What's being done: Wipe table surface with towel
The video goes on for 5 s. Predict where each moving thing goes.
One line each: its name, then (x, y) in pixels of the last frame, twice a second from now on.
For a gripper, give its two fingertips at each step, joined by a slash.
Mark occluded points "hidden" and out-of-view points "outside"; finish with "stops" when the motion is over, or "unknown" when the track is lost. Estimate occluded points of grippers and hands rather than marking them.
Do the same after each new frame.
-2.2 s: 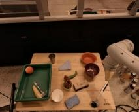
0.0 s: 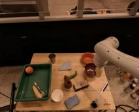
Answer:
robot's right gripper: (98, 76)/(94, 61) (92, 73)/(88, 59) (87, 71)/(83, 57) (83, 68)/(79, 55) (81, 66)/(78, 54) (79, 64)/(76, 52) (76, 63)/(73, 52) (74, 63)/(71, 52) (73, 64)/(70, 53) (72, 65)/(69, 54) (71, 65)/(67, 55)

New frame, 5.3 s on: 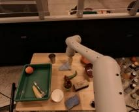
grey-blue towel: (66, 66) (66, 66) (66, 66) (66, 66) (66, 66) (65, 66) (65, 67) (65, 67) (66, 67) (63, 68) (61, 72)
robot's right gripper: (70, 66)/(66, 56) (69, 67)/(65, 57) (68, 68)/(65, 58) (69, 69)/(64, 60) (69, 71)/(64, 62) (70, 72)/(65, 63) (68, 69)/(66, 66) (67, 68)/(67, 67) (68, 67)/(67, 67) (65, 67)/(64, 66) (63, 71)/(62, 70)

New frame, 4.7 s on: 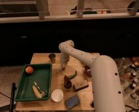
grey-blue towel: (62, 68) (64, 72) (68, 72) (67, 69) (64, 69) (63, 73) (67, 71) (69, 68) (64, 67) (63, 71) (65, 71)
robot's right gripper: (63, 68)/(63, 67) (64, 72)/(64, 72) (70, 71)/(69, 71) (69, 67)/(68, 66) (63, 67)/(63, 67) (63, 72)/(63, 71) (70, 71)/(69, 71) (70, 67)/(69, 67) (65, 66)/(64, 66) (63, 70)/(63, 70) (66, 71)/(66, 71)

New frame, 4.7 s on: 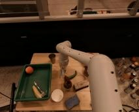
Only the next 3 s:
grey-blue towel: (62, 73) (67, 71) (69, 68) (67, 68) (66, 69) stops
robot's right gripper: (64, 71)/(63, 71) (68, 71)/(67, 70) (70, 67)/(69, 67) (68, 66)/(68, 66) (67, 68)/(66, 68) stops

